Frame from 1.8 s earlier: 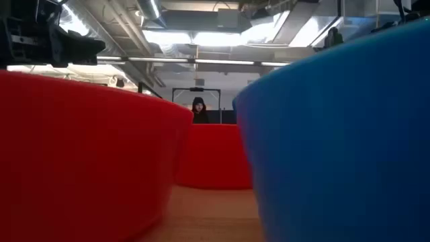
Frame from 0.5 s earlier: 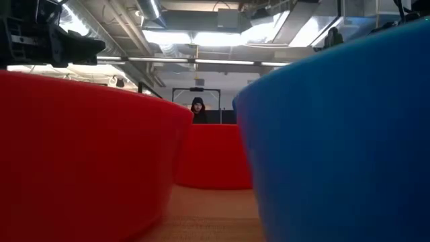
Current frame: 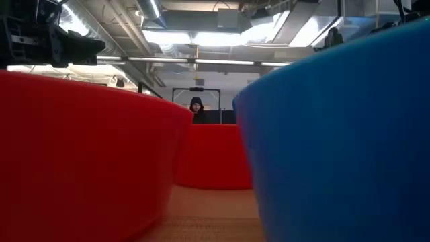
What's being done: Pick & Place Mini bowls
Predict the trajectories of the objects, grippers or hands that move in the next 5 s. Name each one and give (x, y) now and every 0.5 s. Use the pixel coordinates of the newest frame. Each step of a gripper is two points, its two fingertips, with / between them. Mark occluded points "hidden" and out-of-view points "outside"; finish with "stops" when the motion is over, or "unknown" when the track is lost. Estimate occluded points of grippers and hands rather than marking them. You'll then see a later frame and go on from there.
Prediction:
robot's left gripper: (104, 46)/(103, 46) (104, 33)/(104, 33) (117, 49)/(117, 49) (114, 23)/(113, 22) (114, 27)/(114, 26) (114, 26)/(114, 26) (111, 14)/(111, 13) (122, 28)/(122, 28) (129, 44)/(129, 44) (128, 49)/(128, 49) (127, 31)/(127, 31)
robot's right gripper: (329, 73)/(328, 74) (329, 73)/(328, 73) (329, 72)/(328, 73) (328, 66)/(328, 67) (328, 67)/(328, 67) (328, 67)/(327, 68) (329, 66)/(328, 67) (336, 38)/(335, 39) (348, 36)/(346, 37) (341, 44)/(340, 45) (337, 50)/(336, 51)

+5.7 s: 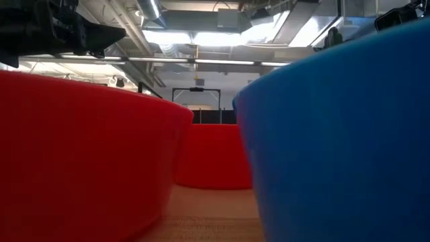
robot's left gripper: (126, 33)/(126, 33) (128, 4)/(128, 4) (171, 12)/(171, 12) (176, 36)/(177, 37) (147, 74)/(146, 79) (133, 74)/(133, 82) (124, 55)/(127, 56) (91, 97)/(88, 99) (96, 112)/(87, 115) (98, 120)/(94, 121) (94, 128)/(90, 129)
robot's right gripper: (342, 48)/(341, 49) (341, 49)/(339, 49) (341, 49)/(339, 49) (341, 50)/(339, 51) (341, 50)/(339, 51) (341, 50)/(339, 51) (341, 63)/(340, 64) (338, 64)/(336, 65) stops

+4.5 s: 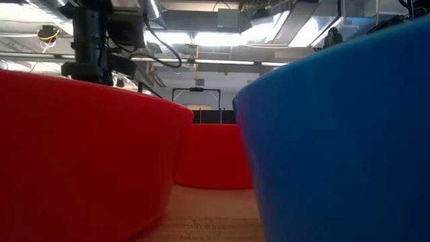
purple mini bowl: hidden hidden hidden hidden hidden (125, 92) (131, 54) (146, 0) (180, 10) (188, 59) (196, 108)
robot's left gripper: (98, 120)/(94, 121) (94, 128)/(90, 129) (99, 132)/(96, 133) (96, 136)/(95, 138) (96, 137)/(96, 137) (112, 103)/(112, 103) (131, 42)/(131, 42) outside outside (195, 47)/(195, 47) (186, 108)/(186, 108)

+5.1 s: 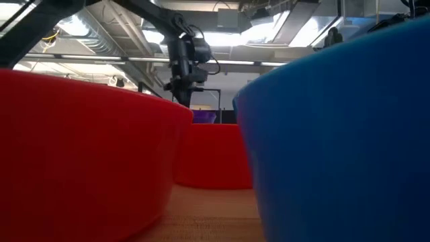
purple mini bowl: (198, 118) (192, 124) (186, 129) stops
robot's left gripper: (185, 111)/(186, 111) (172, 122)/(173, 122) (171, 121)/(173, 122) (179, 98)/(182, 102) outside outside outside outside (111, 17)/(111, 17) stops
robot's right gripper: (337, 63)/(336, 64) (337, 64)/(336, 65) (337, 64)/(336, 65) (338, 64)/(336, 65) (337, 64)/(336, 65) (332, 67)/(331, 68) (331, 72)/(330, 73) (334, 75)/(333, 75) (334, 76)/(333, 76) (331, 57)/(331, 58) (319, 28)/(318, 29)

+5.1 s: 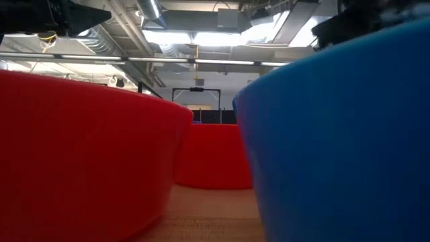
red mini bowl: hidden hidden hidden (259, 132) hidden hidden hidden hidden hidden hidden (349, 0)
robot's right gripper: (305, 34)/(305, 35) (264, 73)/(262, 76) (268, 128)/(261, 129) (254, 150)/(249, 149) (245, 135)/(241, 137) (245, 135)/(242, 136) (238, 150)/(235, 149) (238, 149)/(237, 149) (228, 106)/(228, 106) outside outside

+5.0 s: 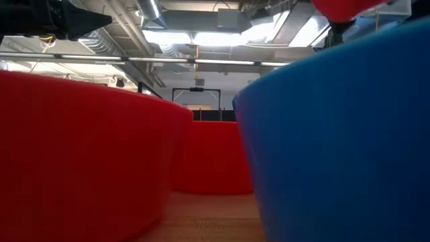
red mini bowl: (349, 0) (345, 7) (243, 38) (230, 86) (220, 125) stops
robot's right gripper: outside (315, 13)/(315, 13) (239, 45)/(239, 45) (228, 111)/(228, 111) (230, 122)/(230, 123) (229, 122)/(230, 122) (231, 108)/(234, 107) outside outside (328, 5)/(327, 5) (327, 10)/(326, 11)

